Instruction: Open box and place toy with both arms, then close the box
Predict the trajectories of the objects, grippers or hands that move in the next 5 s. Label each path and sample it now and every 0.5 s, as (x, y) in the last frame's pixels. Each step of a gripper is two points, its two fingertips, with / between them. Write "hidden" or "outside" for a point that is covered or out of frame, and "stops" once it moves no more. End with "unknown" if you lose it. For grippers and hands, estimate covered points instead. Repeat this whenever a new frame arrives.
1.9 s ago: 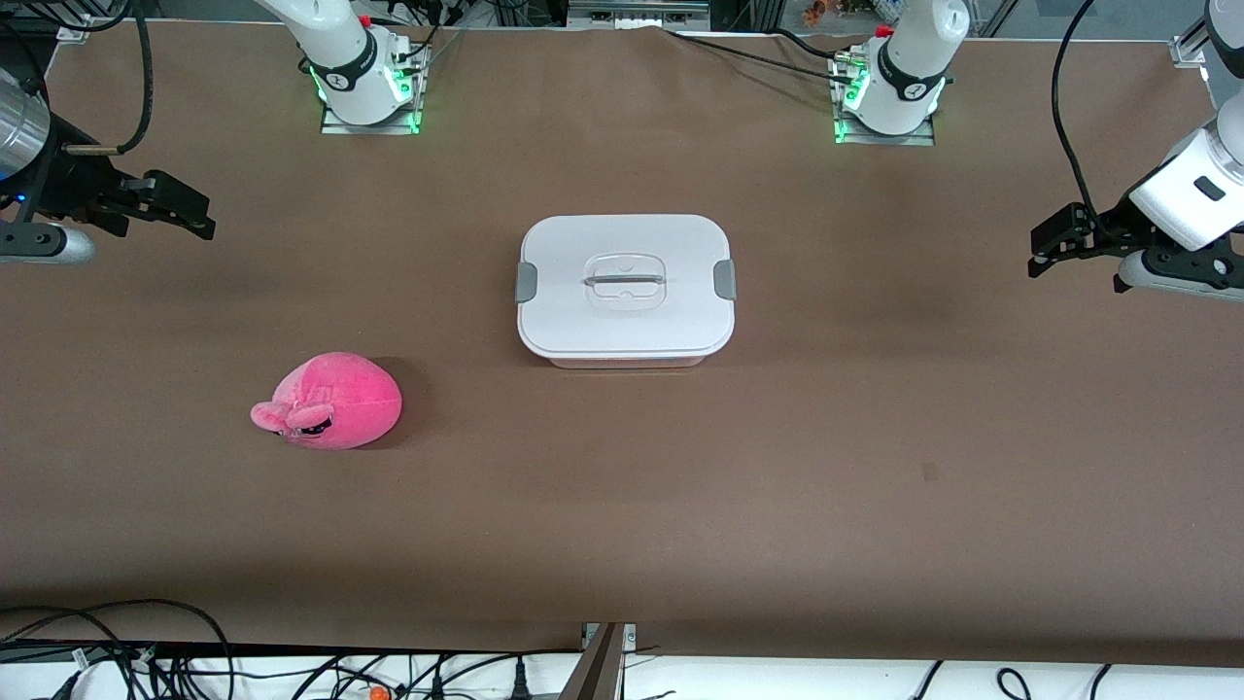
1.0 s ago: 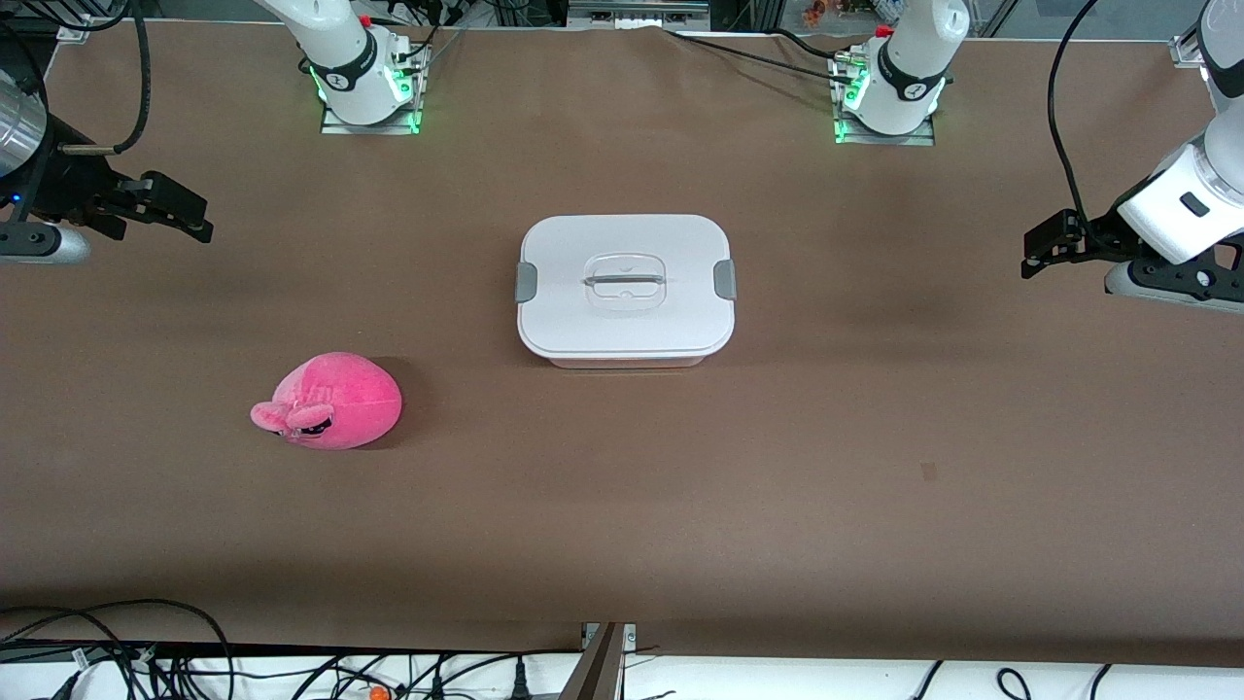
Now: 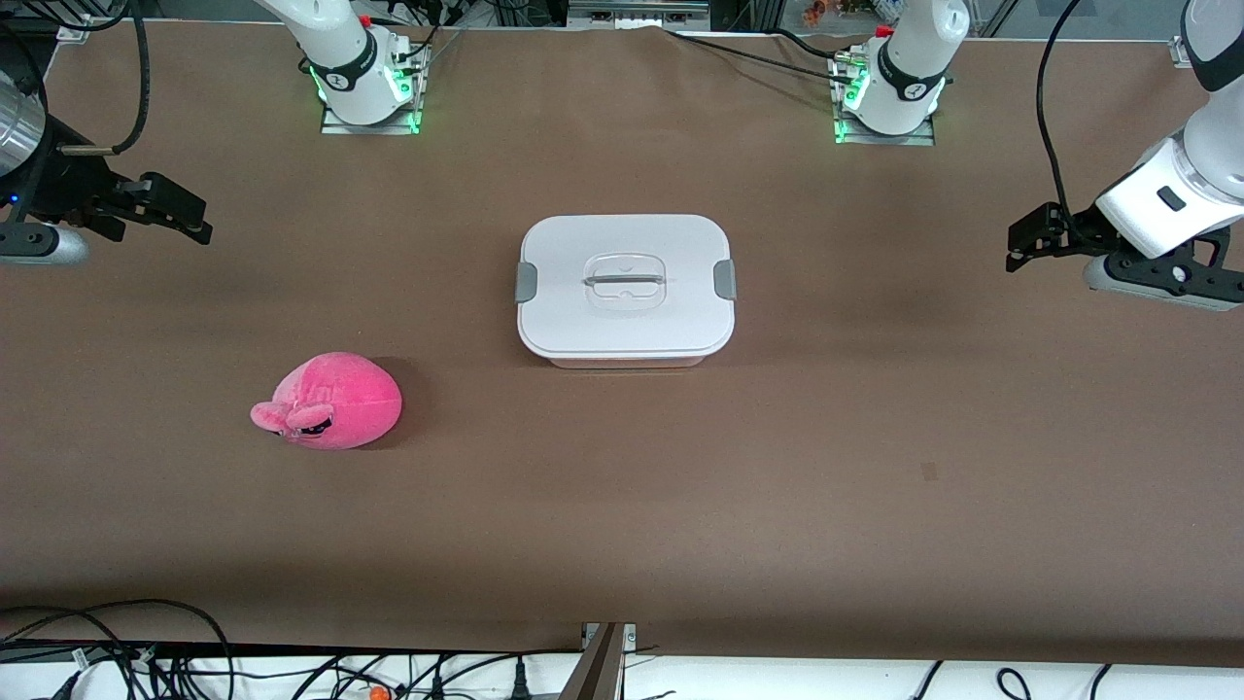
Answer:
white box lid with grey clips: (626, 286) (626, 286) (626, 286) (626, 286) (626, 286) (626, 286) (626, 283) (641, 278) (708, 264) (812, 247) (875, 243)
pink plush toy: (330, 401) (330, 401) (330, 401) (330, 401) (330, 401) (330, 401) (330, 401) (330, 401) (332, 401) (337, 401) (355, 391)
robot's left gripper: (1011, 265)/(1088, 281) (883, 203)/(952, 236) (714, 179)/(759, 227) (614, 226)/(642, 273) (618, 235)/(633, 283) (619, 244)/(627, 274) (625, 266)/(627, 271) (635, 262)/(636, 266) (698, 240)/(700, 244) (805, 228)/(808, 233) (901, 243)/(903, 248)
robot's right gripper: (124, 233)/(204, 236) (124, 234)/(203, 237) (123, 235)/(203, 238) (123, 237)/(203, 240) (123, 237)/(203, 240) (129, 255)/(208, 258) (185, 319)/(257, 320) (229, 363)/(295, 362) (274, 389)/(333, 388) (290, 399)/(336, 399) (311, 404)/(315, 403)

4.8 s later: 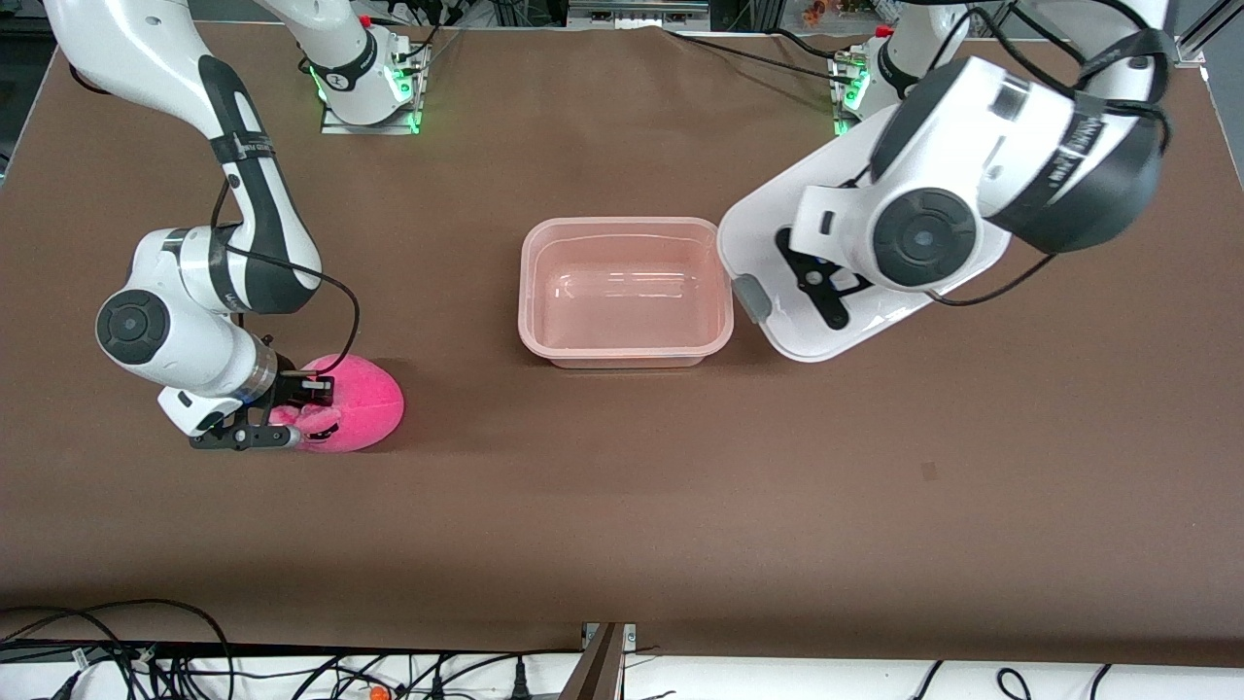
white box lid with grey clips: (863, 239) (887, 247) (912, 254) (924, 265) (924, 273) (923, 274) (922, 274) (919, 275) (912, 278) (844, 283) (776, 288)
pink plush toy: (340, 402) (371, 379) (402, 355) (463, 326) (543, 279) (575, 270) (584, 285) (595, 297) (610, 303) (616, 302) (622, 302)
robot's left gripper: (861, 231)/(864, 235) (924, 251)/(927, 256) (938, 255)/(941, 260) (943, 268)/(945, 273) (947, 273)/(949, 278) (946, 273)/(948, 278) (946, 273)/(947, 278) (945, 273)/(946, 278) (938, 276)/(939, 281) (932, 288)/(933, 293) (845, 295)/(844, 300)
robot's right gripper: (301, 402)/(325, 402) (312, 402)/(315, 401) (350, 364)/(353, 362) (443, 317)/(445, 313) (570, 244)/(571, 240) (567, 258)/(567, 255) (593, 268)/(594, 265) (604, 290)/(606, 280) (624, 312)/(639, 269) (596, 341)/(624, 292) (324, 404)/(391, 358)

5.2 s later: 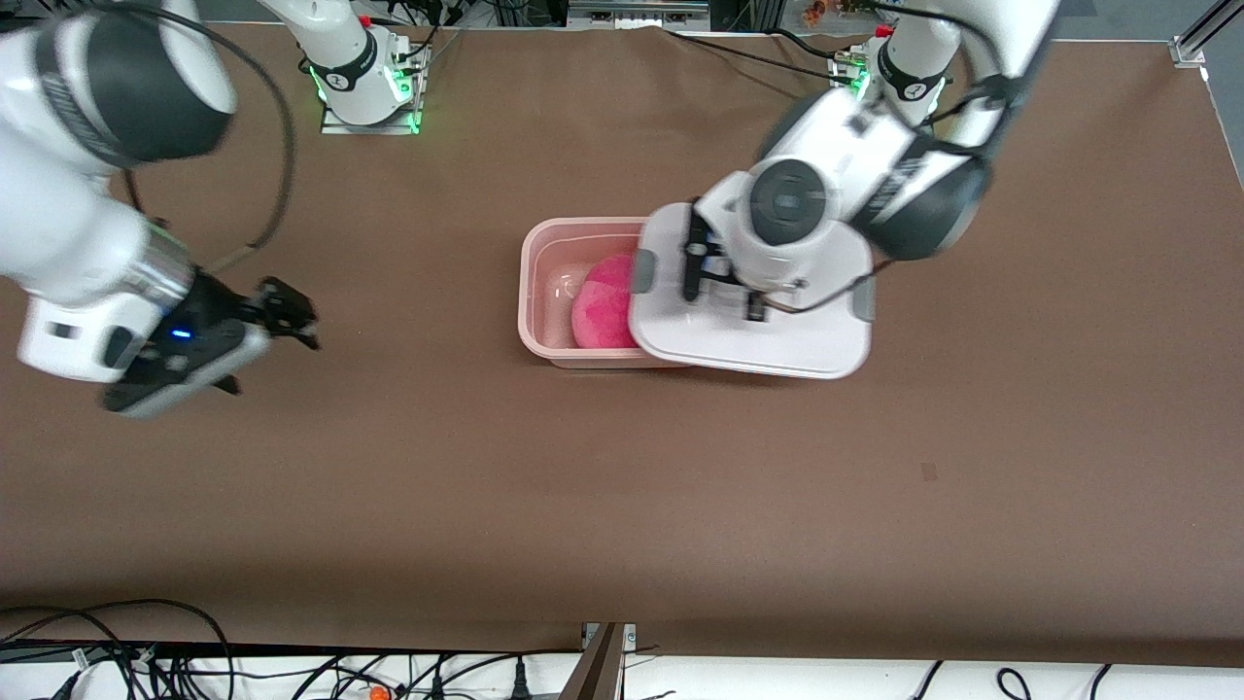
white box lid with grey clips: (752, 290) (690, 289) (630, 288) stops
robot's left gripper: (762, 283)/(762, 288) (654, 285)/(653, 289) (631, 275)/(631, 279) (633, 278)/(634, 283) (625, 278)/(626, 282) (625, 276)/(625, 280) (628, 270)/(628, 275) (649, 239)/(654, 281) (776, 232)/(816, 291) (897, 269)/(973, 298) (966, 312)/(1046, 318)
robot's right gripper: (240, 386)/(313, 346) (109, 279)/(192, 256) (98, 211)/(183, 201) (87, 210)/(172, 202) (126, 224)/(204, 212) (119, 231)/(198, 219) stops

